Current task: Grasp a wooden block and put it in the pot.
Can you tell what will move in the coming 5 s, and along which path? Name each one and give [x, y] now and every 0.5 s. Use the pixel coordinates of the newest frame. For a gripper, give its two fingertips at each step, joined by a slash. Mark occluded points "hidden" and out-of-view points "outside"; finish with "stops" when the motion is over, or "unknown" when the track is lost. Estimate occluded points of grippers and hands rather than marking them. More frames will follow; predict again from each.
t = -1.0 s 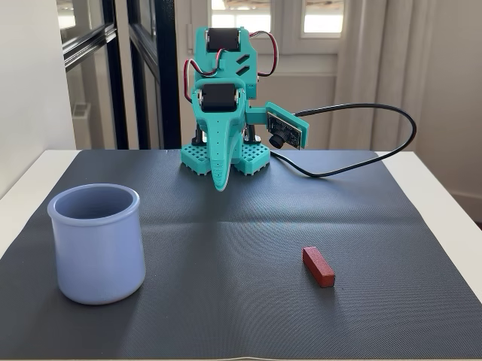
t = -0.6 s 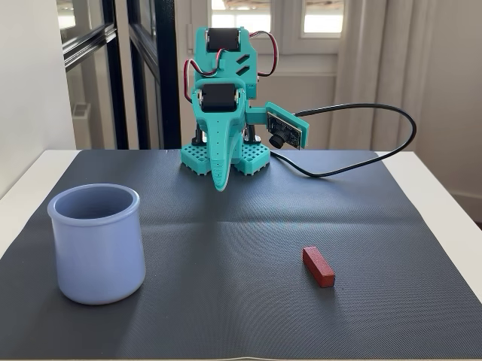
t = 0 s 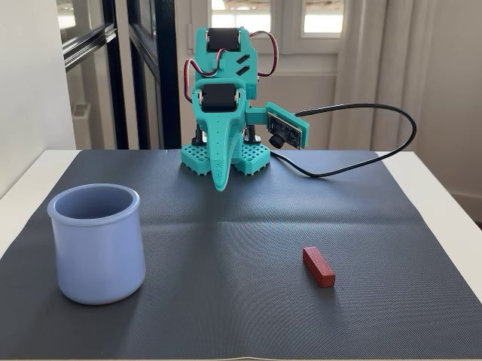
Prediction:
red wooden block: [319, 266] [319, 266] [319, 266] [319, 266] [319, 266] [319, 266] [319, 266] [325, 261] [331, 256] [283, 223] [186, 183]
gripper: [219, 189]/[219, 188] [224, 191]/[224, 191] [259, 164]/[258, 164] [321, 204]/[321, 204] [342, 228]/[330, 230] [341, 247]/[315, 252] [322, 262]/[295, 265] [330, 263]/[309, 266] [330, 261]/[321, 263] [295, 222]/[285, 223] [169, 174]/[158, 173]

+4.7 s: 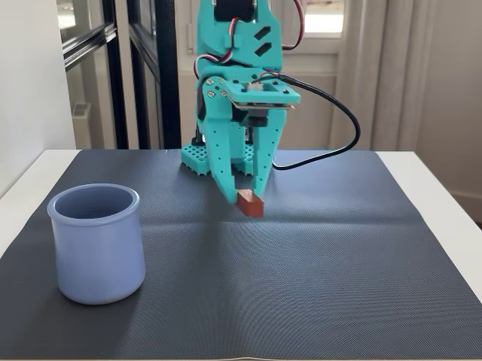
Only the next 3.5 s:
red wooden block: [249, 203] [144, 170] hidden hidden hidden hidden hidden hidden
gripper: [251, 203]/[240, 203] [128, 163]/[118, 161] [115, 164]/[97, 160] [129, 164]/[128, 164] [177, 135]/[177, 135] [199, 172]/[199, 171] [204, 189]/[204, 189] [204, 189]/[204, 189]

